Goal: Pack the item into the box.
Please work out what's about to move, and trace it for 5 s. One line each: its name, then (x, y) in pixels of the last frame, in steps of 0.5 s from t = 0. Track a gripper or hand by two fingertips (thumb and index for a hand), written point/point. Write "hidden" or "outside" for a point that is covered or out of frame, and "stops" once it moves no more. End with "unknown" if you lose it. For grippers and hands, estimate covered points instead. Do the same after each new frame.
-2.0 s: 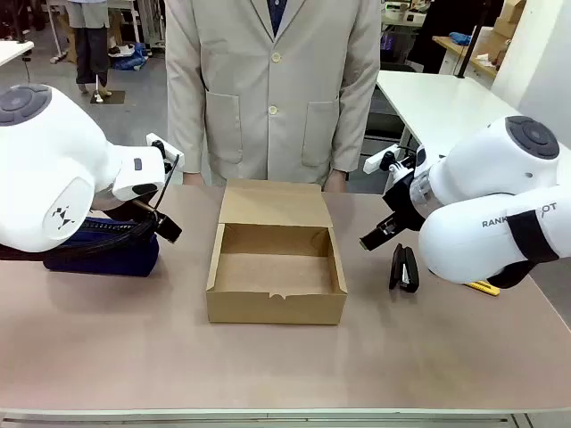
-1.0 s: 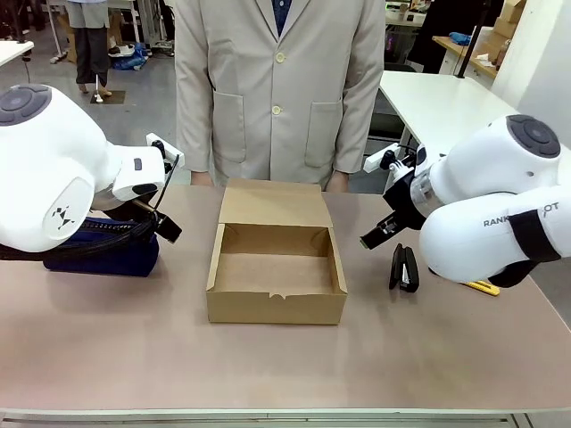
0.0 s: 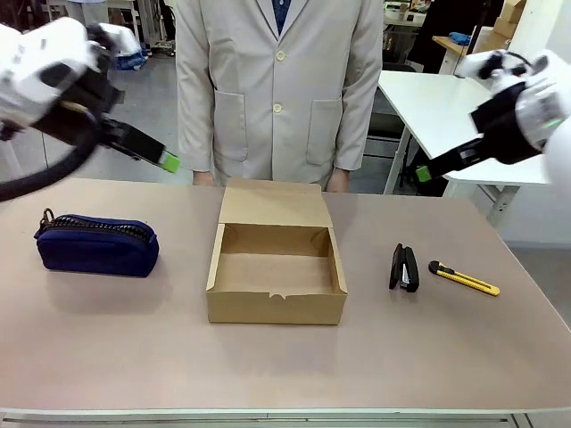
hand on the right: (327, 196)/(333, 210) (324, 191)/(330, 203) (341, 197)/(355, 213) (358, 202)/(381, 223) (368, 206)/(396, 229) (368, 206)/(394, 230) (367, 207)/(394, 230) (366, 208)/(392, 231) (366, 210)/(391, 233) stops
robot's left gripper: (168, 164)/(139, 154) outside/(3, 161) outside outside stops
robot's right gripper: (460, 165)/(425, 173) (566, 185)/(569, 151) outside outside outside (466, 227)/(432, 215) (456, 239)/(420, 237) (437, 259)/(397, 248) (434, 274)/(395, 263) (428, 269)/(390, 258) (428, 272)/(389, 262)

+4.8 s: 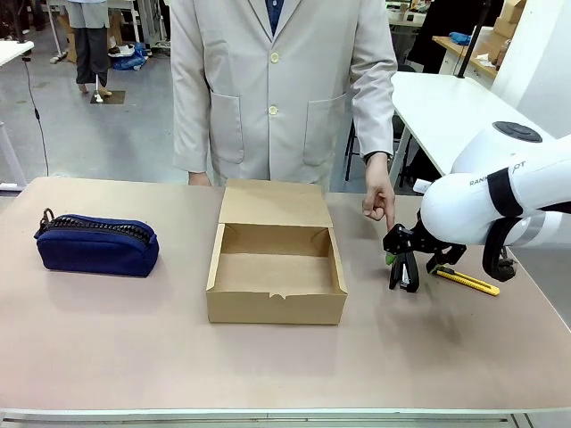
black stapler: (404, 268) (404, 268) (404, 268) (404, 268) (424, 270) (444, 271) (409, 255) (317, 259) (285, 266) (290, 275) (297, 280)
hand on the left: (211, 198)/(204, 211) (213, 199)/(206, 212) (214, 199)/(207, 212) (214, 199)/(207, 212) (206, 199)/(199, 213) (198, 200)/(191, 213) (189, 202)/(182, 215) (188, 202)/(181, 215) (194, 200)/(187, 213) (206, 198)/(199, 211) (212, 197)/(205, 210)
hand on the right: (367, 213)/(391, 236) (368, 215)/(391, 239) (367, 215)/(390, 239) (367, 216)/(390, 240) (343, 202)/(358, 220) (319, 188)/(326, 200) (312, 188)/(319, 201) outside outside outside outside
robot's right gripper: (428, 270)/(390, 261) (420, 273)/(393, 266) (415, 273)/(395, 269) (411, 272)/(398, 269) (427, 272)/(411, 273) (453, 268)/(446, 277) (414, 249)/(407, 261) (296, 235)/(291, 251) (290, 263)/(288, 279) (293, 251)/(290, 277) (295, 240)/(290, 273)

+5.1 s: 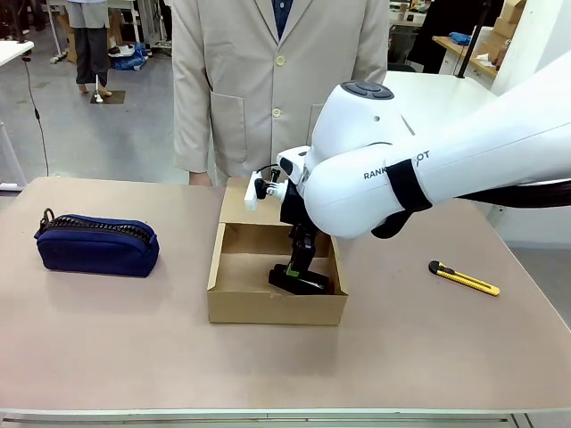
hand on the left: (212, 197)/(205, 210) (215, 199)/(208, 212) (218, 198)/(211, 211) (216, 199)/(209, 212) (215, 199)/(208, 212) (215, 199)/(208, 212) (234, 157)/(227, 172) (251, 178)/(238, 198) (266, 217)/(246, 243) (265, 203)/(248, 227) (264, 189)/(251, 211)
hand on the right: outside outside (329, 199)/(335, 212) (328, 199)/(334, 213) (328, 200)/(334, 213) (328, 200)/(335, 213) (325, 163)/(328, 177) (304, 182)/(313, 201) (277, 216)/(297, 243) (280, 201)/(295, 226) (282, 185)/(292, 209)
robot's left gripper: outside outside outside outside outside outside outside outside outside outside (58, 127)/(80, 178)
robot's right gripper: (296, 239)/(290, 272) (297, 230)/(291, 264) (354, 201)/(350, 213) (466, 205)/(478, 182) (498, 199)/(509, 167) (516, 197)/(531, 162) (515, 197)/(530, 162) (515, 197)/(530, 162) (515, 197)/(530, 162) (515, 197)/(530, 162) (441, 195)/(445, 163)

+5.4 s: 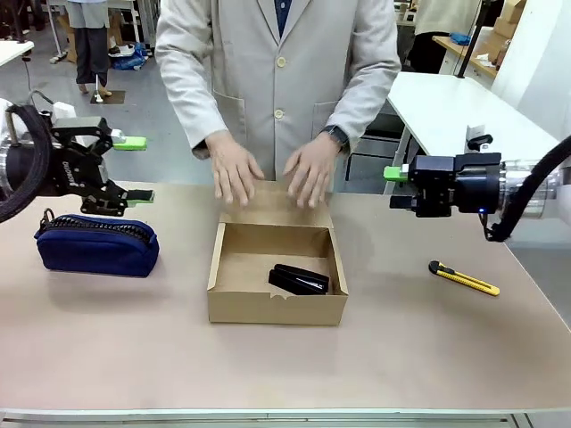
cardboard box with hinged lid: (277, 255) (277, 255) (277, 255) (277, 255) (277, 255) (277, 255) (277, 254) (277, 250) (278, 241) (279, 231) (279, 227)
hand on the left: (263, 177)/(252, 198) (228, 171)/(221, 179) (227, 195)/(221, 209) (226, 195)/(220, 210) (227, 193)/(221, 208) (228, 191)/(222, 205) (226, 188)/(221, 202) (225, 185)/(219, 200) outside outside outside
hand on the right: (284, 173)/(290, 195) (329, 177)/(335, 185) (341, 193)/(346, 207) (342, 194)/(348, 207) (342, 193)/(347, 206) (341, 191)/(346, 204) (337, 190)/(343, 203) (333, 189)/(339, 202) outside outside outside
robot's left gripper: (143, 146)/(152, 193) (132, 134)/(143, 181) (198, 159)/(195, 196) (219, 192)/(211, 224) (231, 193)/(226, 223) (235, 194)/(231, 220) (238, 200)/(236, 215) (240, 198)/(238, 210) (239, 179)/(238, 190) (238, 169)/(237, 180) (237, 166)/(236, 177)
robot's right gripper: (390, 202)/(385, 174) (397, 201)/(393, 173) (358, 220)/(348, 194) (334, 228)/(324, 202) (333, 225)/(326, 197) (327, 223)/(323, 197) (320, 220)/(318, 205) (318, 218)/(316, 204) (319, 201)/(319, 189) (324, 191)/(325, 180) (325, 189)/(326, 179)

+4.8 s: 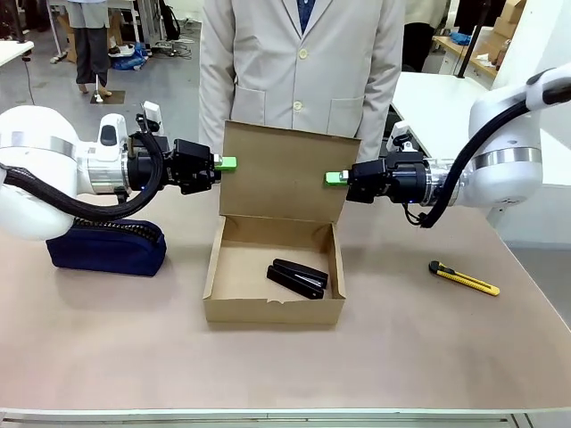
cardboard box with hinged lid: (279, 226) (279, 229) (279, 232) (278, 236) (277, 241) (276, 250) (275, 258) (275, 264) (275, 271) stops
hand on the right: outside outside outside (354, 193)/(359, 206) (351, 193)/(356, 207) (344, 194)/(349, 208) stops
robot's left gripper: (237, 164)/(236, 174) (237, 168)/(236, 179) (232, 148)/(231, 154) (232, 160)/(233, 161) (231, 169)/(232, 169) (228, 187)/(230, 183) (216, 208)/(220, 199) (213, 212)/(217, 202) (157, 197)/(159, 183) (171, 175)/(176, 167) (206, 205)/(211, 199)
robot's right gripper: (325, 188)/(326, 178) (325, 190)/(326, 180) (322, 182)/(325, 177) (325, 179)/(328, 181) (324, 177)/(329, 181) (323, 192)/(329, 199) (323, 209)/(334, 221) (326, 214)/(338, 229) (365, 203)/(379, 218) (343, 195)/(352, 201) (322, 209)/(325, 218)

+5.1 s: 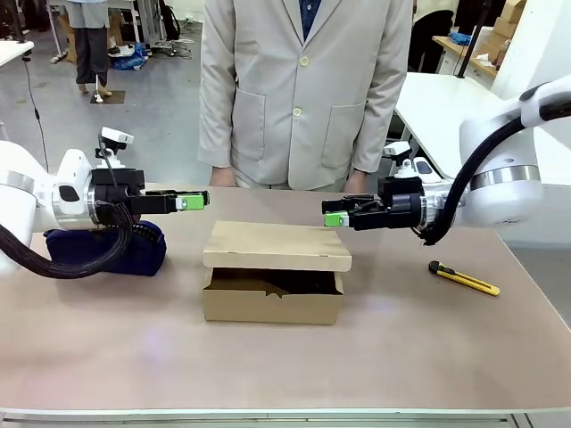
hand on the left: (237, 191)/(230, 205) (230, 192)/(223, 206) (214, 196)/(207, 210) (203, 197)/(196, 212) (200, 199)/(193, 213) (200, 202)/(193, 216) (201, 203)/(194, 217) (206, 203)/(199, 216) (213, 202)/(206, 215) stops
hand on the right: (344, 195)/(349, 209) (336, 194)/(343, 208) (322, 193)/(329, 206) (314, 191)/(321, 204) (315, 190)/(322, 204) (317, 193)/(324, 207) (318, 194)/(325, 207) (320, 194)/(326, 207) (323, 195)/(329, 208) (327, 196)/(333, 210) (327, 197)/(334, 210)
robot's left gripper: (203, 203)/(209, 196) (214, 232)/(220, 213) (226, 258)/(229, 229) (225, 279)/(230, 247) (223, 281)/(228, 248) (195, 229)/(199, 200) (196, 240)/(201, 214) (163, 226)/(170, 212) (163, 226)/(170, 212) (144, 218)/(152, 213) outside/(17, 191)
robot's right gripper: (321, 208)/(325, 218) (316, 217)/(322, 232) (317, 238)/(326, 264) (320, 245)/(327, 272) (319, 248)/(325, 274) (352, 225)/(359, 244) (365, 224)/(373, 238) (463, 226)/(477, 210) (497, 222)/(513, 203) (492, 222)/(508, 203) (492, 222)/(508, 203)

